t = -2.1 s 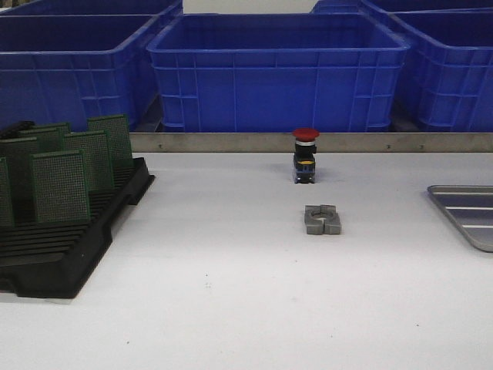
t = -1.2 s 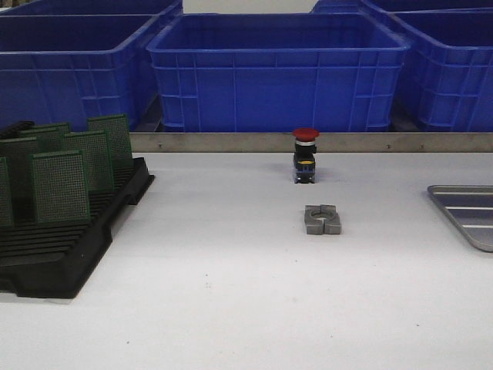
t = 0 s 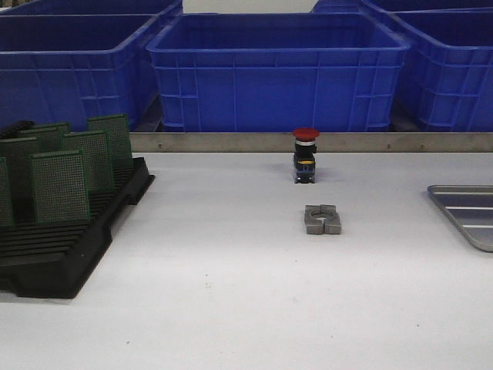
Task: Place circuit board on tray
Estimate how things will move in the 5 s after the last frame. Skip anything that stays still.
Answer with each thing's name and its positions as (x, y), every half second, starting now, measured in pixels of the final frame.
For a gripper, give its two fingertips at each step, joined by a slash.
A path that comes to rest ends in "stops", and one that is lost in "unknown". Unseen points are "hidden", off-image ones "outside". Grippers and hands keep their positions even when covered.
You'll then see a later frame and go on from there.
green circuit board: (60, 187) (60, 187) (60, 187) (60, 187) (60, 187) (60, 187) (60, 187) (58, 188) (89, 147) (144, 78) (248, 50)
robot's left gripper: outside outside outside (21, 73)/(3, 99) (56, 83)/(40, 113) (68, 136)/(51, 166) (72, 165)/(55, 194) (67, 176)/(63, 181) (68, 142)/(68, 143) (142, 64)/(142, 64) (268, 28)/(269, 28)

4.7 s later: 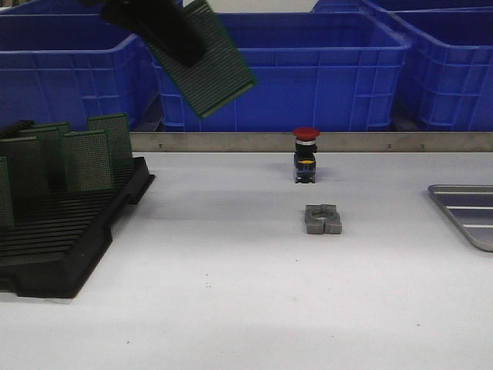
green circuit board: (201, 59) (280, 44) (287, 40) (287, 40) (290, 38) (290, 38) (290, 38) (290, 38) (289, 39) (291, 40) (367, 20)
robot's left gripper: (205, 45)/(205, 45) (285, 24)/(285, 24) (290, 19)/(291, 19) (291, 18)/(291, 18) (293, 15)/(294, 15) (293, 15)/(294, 14) (294, 15)/(294, 14) (294, 15)/(294, 15) (294, 15)/(294, 15) (286, 19)/(304, 9) (284, 19)/(306, 8)
robot's right gripper: outside outside outside outside outside (476, 22)/outside (365, 26)/(374, 25) (312, 57)/(319, 56) (309, 57)/(311, 57) (308, 56)/(308, 56) (376, 34)/(376, 34)

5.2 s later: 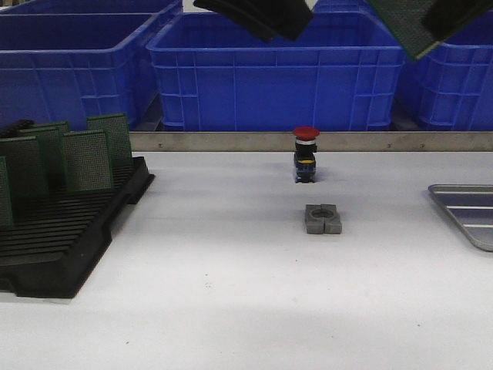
green circuit board: (416, 8) (480, 71) (491, 147) (491, 200) (491, 214) (490, 221) stops
robot's left gripper: (285, 19)/(306, 8) (285, 19)/(306, 8) (285, 18)/(306, 8) (276, 18)/(297, 7) (276, 18)/(297, 7) (276, 18)/(297, 7) (276, 18)/(297, 7) (171, 3)/(178, 18) (106, 65)/(100, 91) (79, 101)/(72, 127) (92, 127)/(86, 152)
robot's right gripper: (444, 22)/(444, 22) outside outside outside outside outside outside stops

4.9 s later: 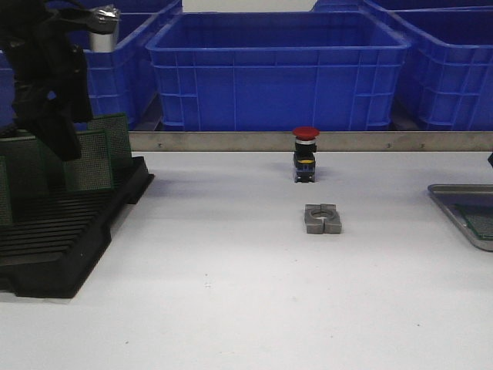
green circuit board: (88, 161) (88, 161) (92, 154) (110, 116) (129, 78) (210, 57) (283, 55) stops
robot's left gripper: (90, 119)/(84, 144) (99, 136)/(95, 159) (97, 144)/(95, 153) (91, 152)/(90, 153) (109, 84)/(109, 85) (227, 25)/(227, 25) (288, 38)/(288, 38) (288, 39)/(288, 39) (288, 39)/(288, 39) (288, 39)/(289, 39) (291, 36)/(292, 36)
robot's right gripper: outside outside outside outside outside outside (487, 145)/outside (428, 57)/(439, 79) (345, 24)/(347, 35) (324, 30)/(329, 38) (320, 48)/(326, 55)

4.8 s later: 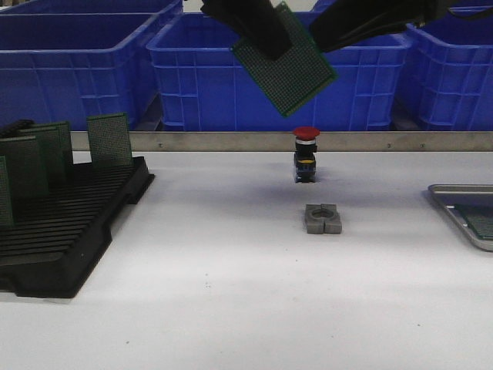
green circuit board: (283, 59) (285, 58) (286, 57) (287, 56) (337, 42) (451, 61) (490, 135) (491, 164) (491, 178) (485, 206) (479, 220)
robot's left gripper: (288, 39)/(289, 39) (292, 35)/(293, 35) (293, 34)/(293, 34) (288, 36)/(299, 33) stops
robot's right gripper: (324, 30)/(329, 38) (305, 63)/(311, 70) (307, 71)/(308, 72) (306, 71)/(307, 71) (348, 60)/(348, 60) (482, 64)/(482, 64) outside outside outside outside outside

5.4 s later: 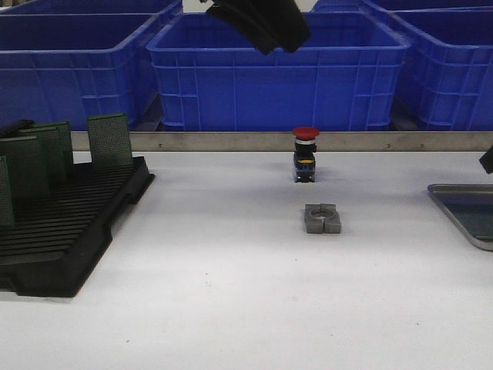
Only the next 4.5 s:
robot's left gripper: (284, 34)/(304, 27) outside outside outside outside outside outside outside outside outside
robot's right gripper: outside (475, 31)/outside outside outside outside outside outside stops

